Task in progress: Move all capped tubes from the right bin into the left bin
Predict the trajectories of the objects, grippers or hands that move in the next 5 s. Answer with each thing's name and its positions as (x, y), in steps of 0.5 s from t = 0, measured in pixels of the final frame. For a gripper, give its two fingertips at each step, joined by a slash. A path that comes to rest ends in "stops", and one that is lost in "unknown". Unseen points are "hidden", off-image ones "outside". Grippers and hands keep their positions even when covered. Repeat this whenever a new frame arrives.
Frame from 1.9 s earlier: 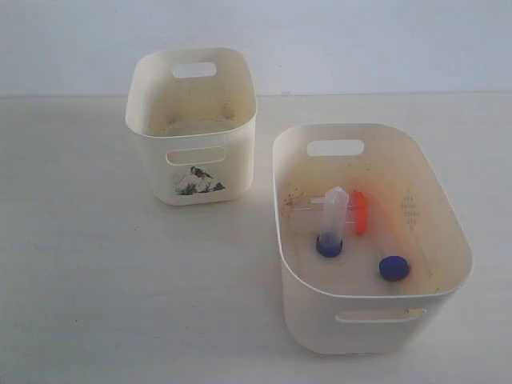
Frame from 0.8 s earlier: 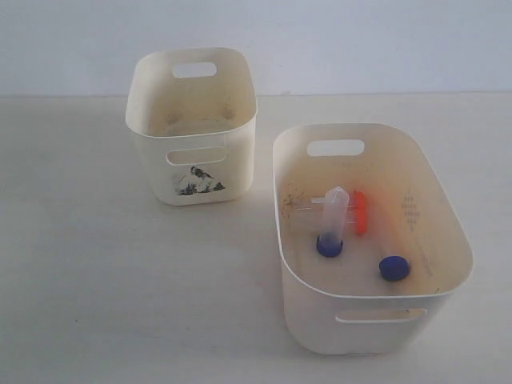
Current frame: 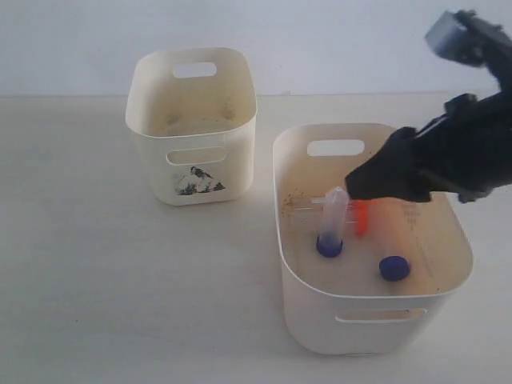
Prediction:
clear tube with blue cap: (332, 222) (332, 222) (332, 222) (332, 222) (331, 222) (326, 223) (296, 232) (279, 248) stops
clear tube with orange cap: (328, 222) (328, 222) (328, 222) (328, 222) (328, 222) (328, 222) (322, 223) (294, 229) hidden hidden hidden
labelled tube with orange cap: (328, 204) (328, 204) (328, 204) (328, 204) (328, 204) (328, 204) (322, 204) (294, 206) hidden hidden hidden
clear tube with blue cap: (387, 245) (387, 245) (387, 245) (387, 245) (387, 245) (387, 245) (382, 243) (358, 234) stops
plain cream plastic bin: (370, 238) (370, 238) (370, 238) (372, 238) (369, 238) (369, 238) (364, 238) (343, 238) (342, 238) (341, 238) (336, 235)
robot's right gripper: (354, 178)/(393, 174) (311, 195)/(351, 186) (316, 195)/(362, 184) (320, 193)/(358, 184) (311, 195)/(352, 185) (319, 204)/(341, 196) (327, 202)/(328, 202) (295, 154)/(326, 152) (279, 209)/(312, 210) (265, 225)/(306, 224) (259, 242)/(304, 243)

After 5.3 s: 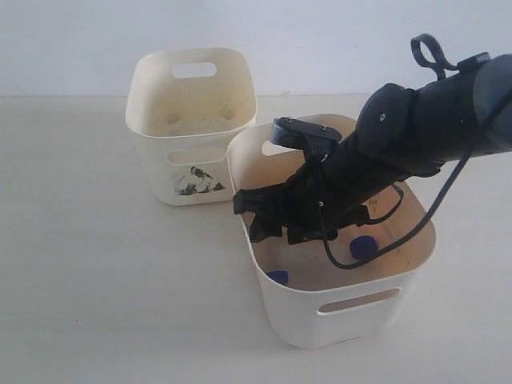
clear tube with blue cap: (273, 243) (273, 243) (273, 243) (273, 243) (273, 243) (273, 243) (273, 243) (277, 245) (291, 233) (308, 218) (301, 104)
robot's right gripper: (261, 240)/(298, 242) (270, 237)/(287, 237) (275, 215)/(293, 214) (277, 210)/(311, 206) (268, 224)/(323, 221) (267, 222)/(321, 224) (265, 220)/(320, 226) (269, 243)/(323, 248) (288, 246)/(311, 247) (284, 192)/(309, 192) (284, 57)/(310, 60)

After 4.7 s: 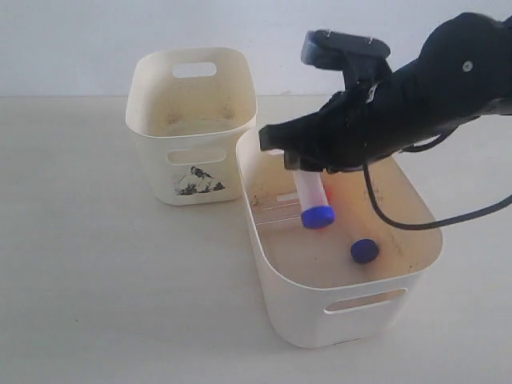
clear tube with blue cap: (312, 194) (294, 45) (210, 39) (204, 79) (199, 119) (194, 142) (187, 143) (180, 143) (175, 144) stops
robot's right gripper: (286, 163)/(311, 163) outside outside (175, 27)/(217, 39) (212, 34)/(259, 39) (326, 170)/(339, 131) (344, 240)/(321, 196) (314, 234)/(296, 193) (310, 236)/(299, 212) (308, 236)/(293, 201) (307, 238)/(293, 203)

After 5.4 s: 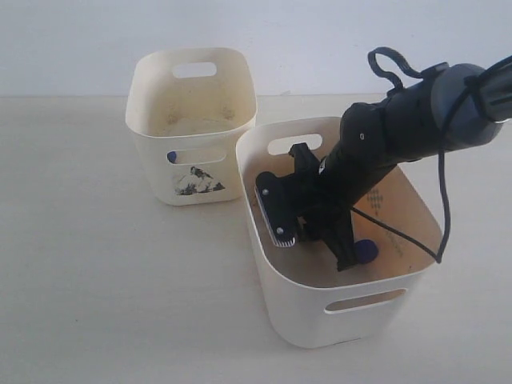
clear tube with orange cap: hidden hidden (286, 148) (268, 117) (238, 65) (212, 61) (191, 131) (183, 145) stops
robot's right gripper: (308, 245)/(298, 219) (308, 244)/(299, 221) (304, 198)/(299, 173) (293, 113)/(300, 84) (226, 13)/(251, 5) (177, 45)/(201, 38) (162, 44)/(197, 34) (336, 165)/(341, 144) (325, 214)/(320, 178) (318, 204)/(313, 174) (318, 220)/(311, 181)

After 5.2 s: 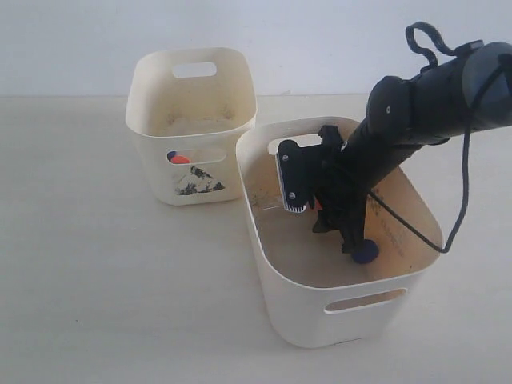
labelled tube with orange cap: (293, 201) (293, 201) (294, 201) (295, 203) (298, 191) (304, 105) hidden hidden hidden (193, 155) (193, 155)
robot's right gripper: (319, 228)/(312, 189) (318, 228)/(311, 189) (318, 228)/(311, 189) (318, 235)/(313, 208) (322, 225)/(318, 202) (299, 84)/(315, 62) (208, 41)/(235, 32) (152, 50)/(201, 39) (144, 28)/(158, 25) (313, 120)/(313, 120) (337, 163)/(339, 162)

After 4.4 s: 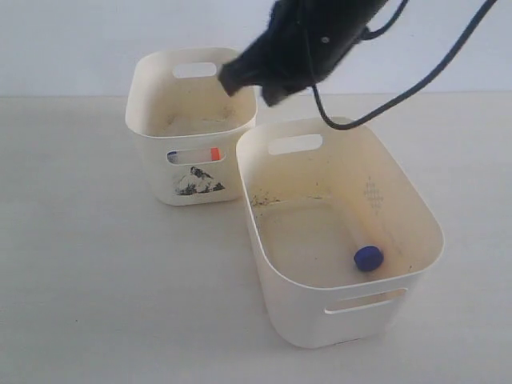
clear tube with blue cap: (358, 236) (358, 236) (358, 236) (358, 236) (358, 236) (358, 236) (358, 236) (357, 228) (355, 212) (355, 179) (326, 128)
robot's right gripper: (269, 100)/(270, 99) (336, 152)/(336, 152) (315, 213)/(351, 192) (324, 222)/(359, 203) (322, 243)/(366, 219) (331, 249)/(369, 224) (337, 257)/(374, 231) (341, 261)/(375, 235) (349, 251)/(368, 236) (341, 197)/(362, 182) (327, 139)/(353, 127)

